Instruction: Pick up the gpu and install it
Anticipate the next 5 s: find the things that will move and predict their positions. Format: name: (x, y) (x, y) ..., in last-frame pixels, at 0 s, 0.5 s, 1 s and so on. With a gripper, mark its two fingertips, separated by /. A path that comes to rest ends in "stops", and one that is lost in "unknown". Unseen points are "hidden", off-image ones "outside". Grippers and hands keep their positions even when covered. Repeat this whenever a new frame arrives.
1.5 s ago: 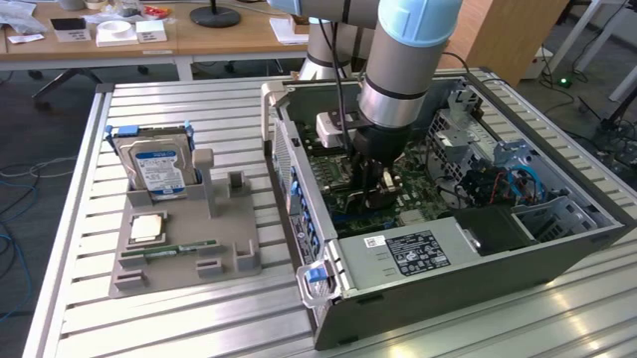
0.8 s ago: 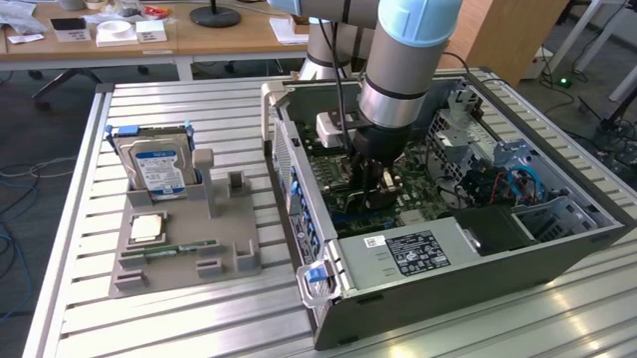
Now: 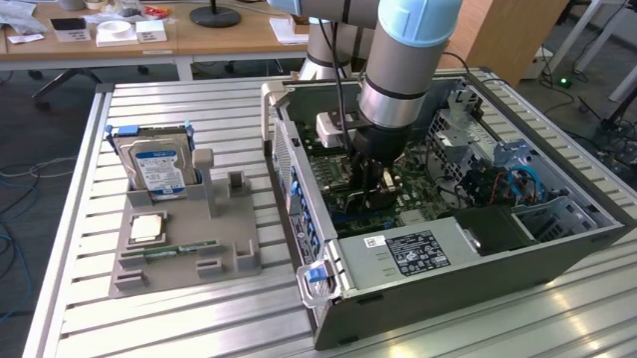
gripper: (355, 189)/(365, 211) (355, 189)/(365, 211) (355, 188)/(365, 210) (356, 186)/(365, 208) (357, 181)/(367, 203) (359, 175)/(369, 197) (361, 167)/(372, 190) (363, 161)/(374, 183) (364, 155)/(376, 177) (366, 148)/(378, 170) (368, 141)/(380, 164)

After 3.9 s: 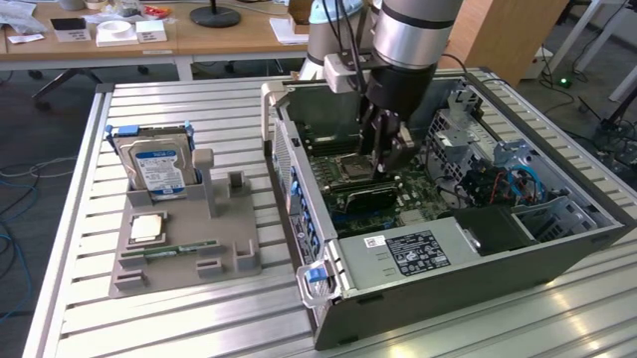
gripper: (364, 156)/(376, 178) (366, 149)/(378, 172) (368, 142)/(380, 165) (369, 137)/(382, 159) (371, 131)/(384, 153) (373, 125)/(386, 148) (374, 121)/(387, 144) (374, 121)/(387, 144) (374, 121)/(387, 144) (375, 125)/(385, 141) (377, 130)/(382, 137)

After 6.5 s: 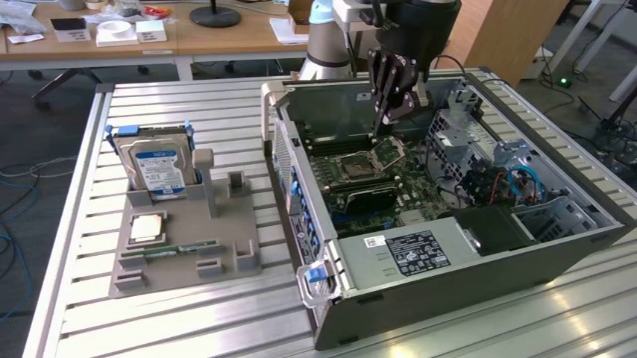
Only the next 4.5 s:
gripper: (379, 133)/(380, 134) (378, 135)/(379, 135) (377, 135)/(377, 135) (377, 135)/(377, 135) (377, 135)/(377, 135) (376, 134)/(377, 135) (375, 136)/(375, 137) (373, 141)/(373, 141) (372, 145)/(372, 145) (370, 148)/(370, 148)

